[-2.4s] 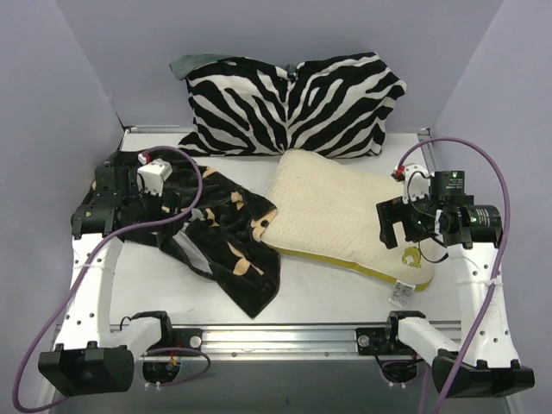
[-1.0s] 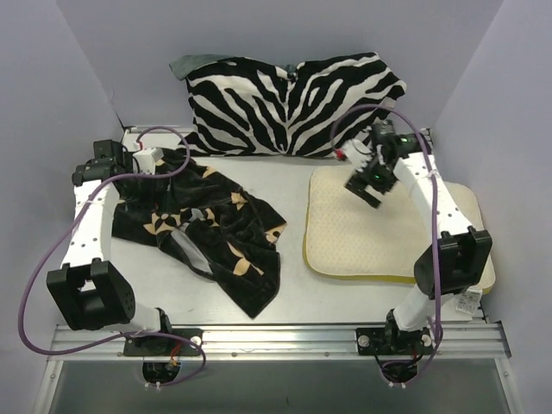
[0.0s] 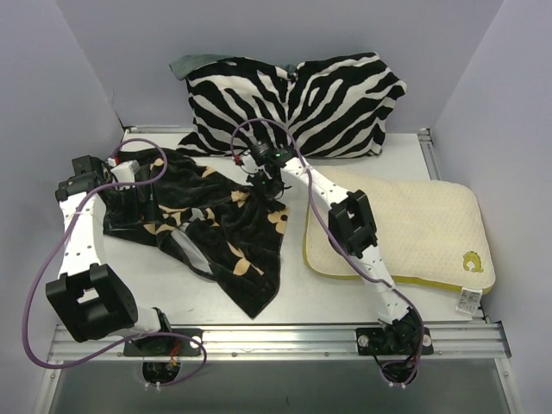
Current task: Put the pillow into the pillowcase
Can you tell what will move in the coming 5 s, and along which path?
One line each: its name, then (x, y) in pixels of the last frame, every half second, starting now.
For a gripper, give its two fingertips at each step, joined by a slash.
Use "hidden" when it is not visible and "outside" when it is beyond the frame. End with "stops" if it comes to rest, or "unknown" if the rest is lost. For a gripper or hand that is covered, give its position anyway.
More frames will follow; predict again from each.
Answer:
black flower-patterned pillowcase: (200, 223) (212, 211) (217, 205) (215, 210) (209, 221) (203, 232) (200, 237) stops
robot's left gripper: (139, 226)/(165, 221) (133, 224)/(160, 225) (135, 232)/(158, 235) (136, 237)/(142, 238) (130, 283)/(140, 289) (190, 220)/(205, 235) (218, 220)/(227, 225) (210, 198)/(210, 198) (202, 195)/(221, 202) (204, 212)/(212, 214) (213, 213)/(213, 213)
robot's right gripper: (268, 200)/(268, 200) (305, 161)/(316, 156) (281, 214)/(297, 201) (275, 254)/(283, 247) (291, 282)/(300, 269) (301, 221)/(318, 210) (302, 232)/(315, 224) (276, 252)/(285, 247) (280, 252)/(289, 249) (284, 253)/(293, 250) (312, 212)/(332, 196)

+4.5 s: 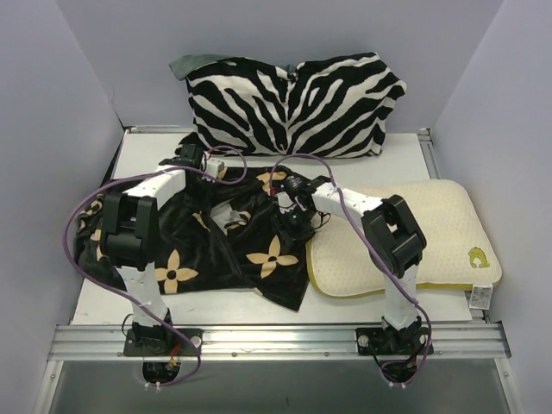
cream foam pillow: (401, 237) (401, 237) (401, 237) (401, 237) (396, 226) (390, 222) (372, 241) (357, 263) (343, 265) (329, 253) (325, 256)
robot's left gripper: (205, 212)/(211, 214) (213, 214)/(213, 214) (214, 221)/(214, 221) (214, 224)/(214, 224) (217, 223)/(217, 223) (219, 219)/(219, 219) (221, 217)/(221, 217) (222, 217)/(222, 217) (228, 198)/(228, 198) (228, 205)/(228, 205) (229, 208)/(229, 208)
robot's right gripper: (285, 253)/(294, 250) (319, 208)/(338, 191) (357, 238)/(360, 212) (345, 248)/(342, 232) (351, 212)/(351, 211) (345, 202)/(346, 202) (322, 238)/(322, 237) (315, 267)/(315, 266) (300, 268)/(300, 267) (278, 247)/(278, 246) (273, 255)/(273, 255)

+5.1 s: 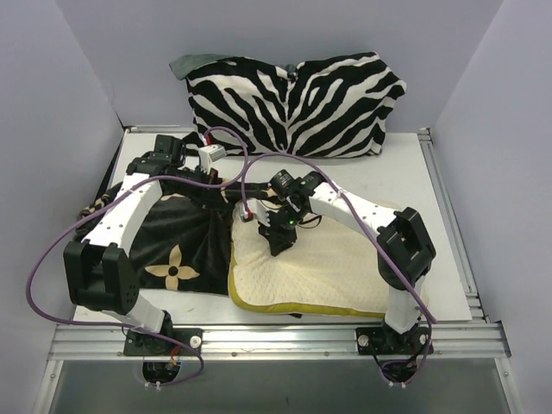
cream foam pillow: (324, 257) (316, 228) (312, 216) (312, 214) (310, 215) (308, 221) (306, 224) (306, 241) (305, 261) stops
black flower-patterned pillowcase: (198, 237) (193, 237) (188, 233) (190, 227) (190, 226) (184, 232) (180, 236) (178, 249) (175, 263) (177, 262) (182, 258)
robot's left gripper: (229, 208)/(229, 208) (226, 227)/(226, 227) (225, 230)/(225, 231) (239, 241)/(239, 241) (247, 230)/(247, 231) (225, 220)/(230, 232) (217, 161)/(235, 170) (210, 159)/(227, 167) (226, 194)/(239, 199) (246, 195)/(246, 195) (294, 181)/(294, 181)
robot's right gripper: (273, 254)/(273, 254) (269, 211)/(269, 210) (264, 209)/(265, 209) (263, 204)/(264, 204) (259, 212)/(259, 212) (260, 209)/(274, 210) (283, 170)/(302, 160) (280, 212)/(280, 211) (285, 219)/(286, 218) (284, 220)/(284, 219) (280, 217)/(281, 216)

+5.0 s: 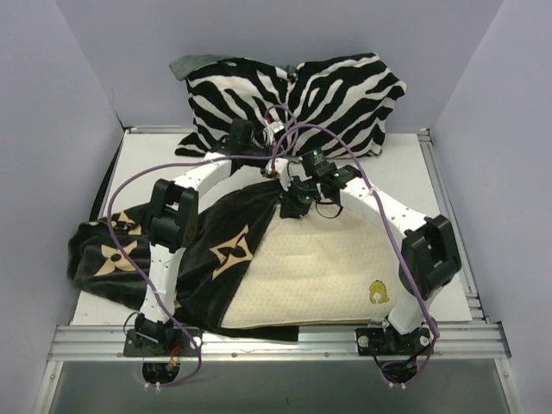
cream foam pillow: (306, 264) (316, 244) (321, 233) (315, 221) (313, 218) (310, 216) (303, 214) (303, 220) (303, 224) stops
black flower-patterned pillowcase: (182, 258) (187, 245) (196, 239) (192, 223) (184, 220) (184, 220) (184, 220) (184, 225) (185, 229) (187, 229) (198, 233)
robot's left gripper: (297, 178)/(297, 178) (238, 137)/(253, 137) (131, 127)/(160, 132) (161, 201)/(179, 226) (244, 281)/(230, 309) (256, 267)/(251, 279) (306, 266)/(306, 266) (291, 243)/(287, 269) (239, 210)/(255, 230) (258, 218)/(260, 220) (293, 238)/(294, 239)
robot's right gripper: (280, 215)/(281, 214) (298, 183)/(312, 169) (283, 283)/(285, 255) (271, 248)/(271, 248) (268, 243)/(268, 242) (268, 244)/(268, 243) (254, 230)/(255, 229) (256, 246)/(263, 243) (289, 221)/(297, 220) (290, 226)/(292, 227) (289, 228)/(292, 229)

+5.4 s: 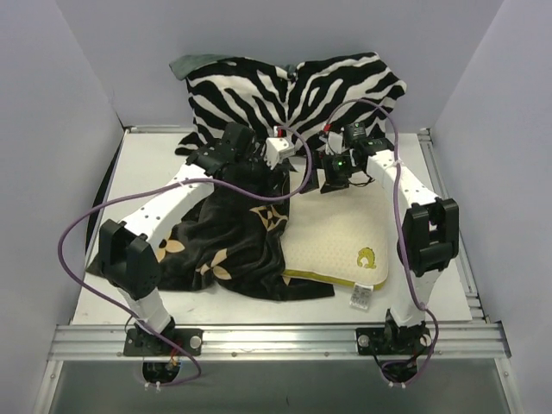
cream foam pillow: (303, 226) (301, 232) (298, 238) (295, 246) (291, 254) (286, 262) (285, 252) (284, 241) (283, 230) (276, 217) (271, 210)
black flower-patterned pillowcase: (206, 236) (205, 238) (205, 241) (203, 245) (201, 250) (198, 254) (201, 245) (204, 235) (208, 225) (196, 212) (191, 206)
robot's left gripper: (271, 185)/(283, 202) (271, 168)/(290, 178) (299, 184)/(301, 184) (277, 190)/(291, 198) (280, 155)/(297, 170) (286, 198)/(290, 202) (329, 189)/(329, 189) (291, 140)/(307, 149) (209, 166)/(226, 179) (243, 256)/(242, 286) (274, 275)/(266, 305)
robot's right gripper: (300, 192)/(319, 192) (319, 188)/(334, 187) (309, 195)/(309, 195) (309, 208)/(313, 208) (336, 198)/(355, 205) (337, 227)/(342, 231) (327, 214)/(327, 214) (332, 175)/(351, 180) (292, 266)/(306, 243) (288, 238)/(289, 238) (286, 231)/(286, 231)

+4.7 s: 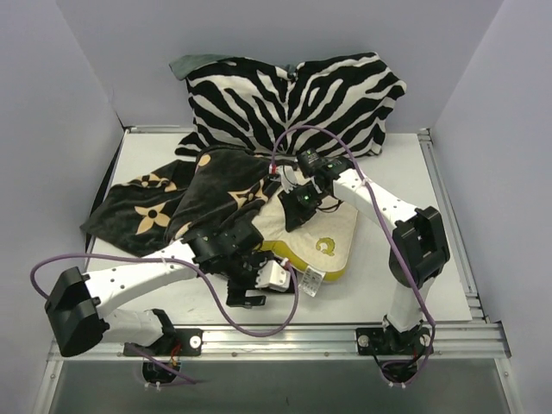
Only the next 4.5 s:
cream foam pillow: (273, 210) (271, 210) (271, 210) (273, 224) (277, 241) (279, 242) (280, 247) (279, 252) stops
black flower-patterned pillowcase: (191, 206) (191, 206) (193, 209) (198, 221) (200, 228) (210, 231) (221, 237) (215, 241) stops
robot's left gripper: (257, 279)/(251, 308) (281, 273)/(275, 296) (322, 278)/(322, 278) (316, 253)/(313, 269) (261, 191)/(273, 211) (267, 223)/(267, 224) (305, 238)/(305, 240) (297, 167)/(308, 185) (301, 191)/(314, 205) (327, 206)/(327, 206)
robot's right gripper: (287, 230)/(287, 230) (285, 231)/(285, 231) (278, 223)/(278, 223) (279, 264)/(280, 264) (314, 216)/(328, 215) (332, 227)/(333, 228) (324, 232)/(324, 232) (333, 208)/(347, 212) (328, 219)/(334, 221) (321, 219)/(321, 219)

